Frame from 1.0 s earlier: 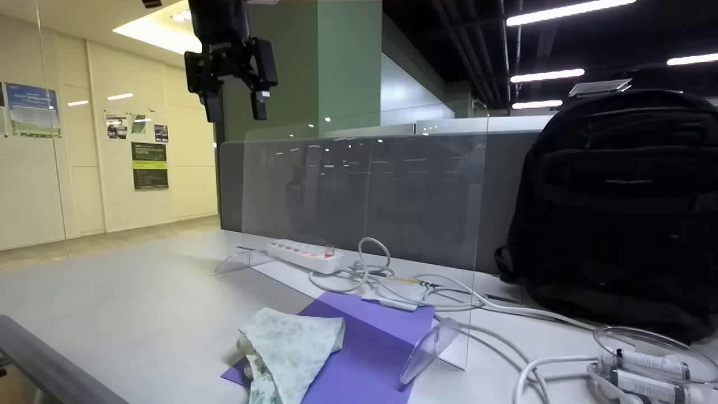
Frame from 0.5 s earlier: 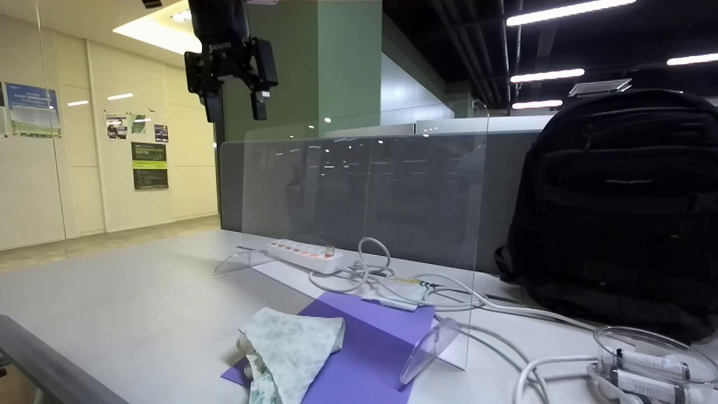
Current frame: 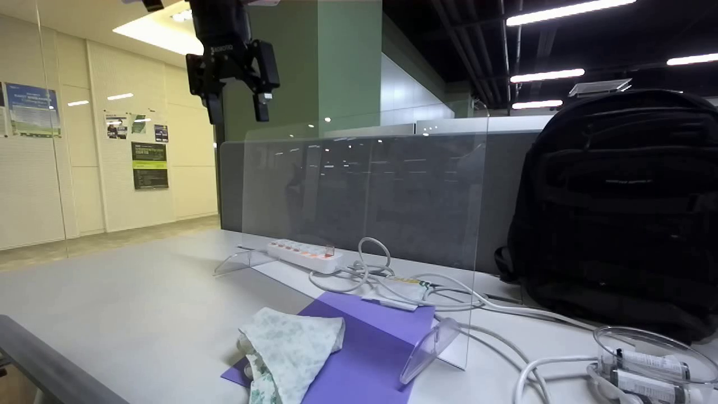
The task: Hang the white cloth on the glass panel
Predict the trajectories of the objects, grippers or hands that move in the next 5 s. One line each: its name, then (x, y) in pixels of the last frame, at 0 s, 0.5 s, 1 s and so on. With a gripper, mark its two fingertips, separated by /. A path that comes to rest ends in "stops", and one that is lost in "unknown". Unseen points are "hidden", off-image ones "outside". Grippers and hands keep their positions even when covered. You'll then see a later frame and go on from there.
white patterned cloth: (287, 355) (287, 355) (287, 355) (287, 355) (287, 355) (287, 355) (287, 353) (285, 349) (283, 345) (275, 325) (262, 293)
black robot gripper: (217, 123)/(263, 121) (237, 160)/(282, 159) (237, 201)/(283, 202) (234, 223)/(281, 224) (230, 258)/(279, 262) (227, 293)/(276, 299) (229, 313)/(273, 319) (241, 309)/(269, 313) (253, 306)/(265, 308) (252, 272)/(258, 273) (242, 219)/(248, 218)

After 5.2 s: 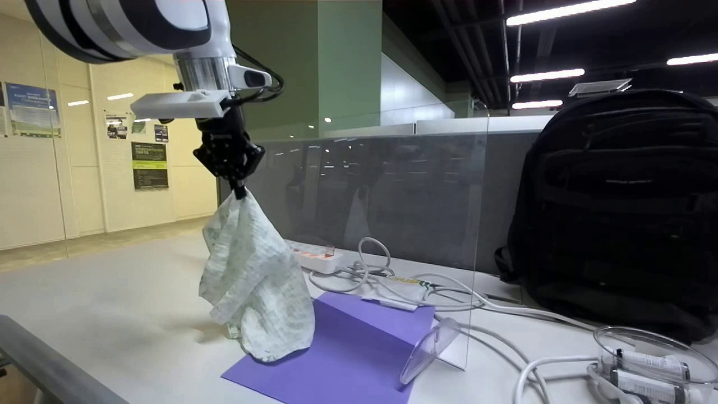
white patterned cloth: (257, 281) (258, 243) (260, 180) (292, 128) (311, 111) (322, 132) (328, 143) (333, 149) (338, 156) (342, 161) (343, 162)
black robot gripper: (238, 198)/(243, 196) (242, 160)/(247, 159) (250, 98)/(256, 95) (283, 43)/(288, 40) (314, 24)/(319, 22) (341, 47)/(346, 44) (359, 64)/(364, 60) (368, 77)/(373, 74) (377, 90)/(382, 87) (384, 101)/(389, 98) (382, 98)/(389, 101)

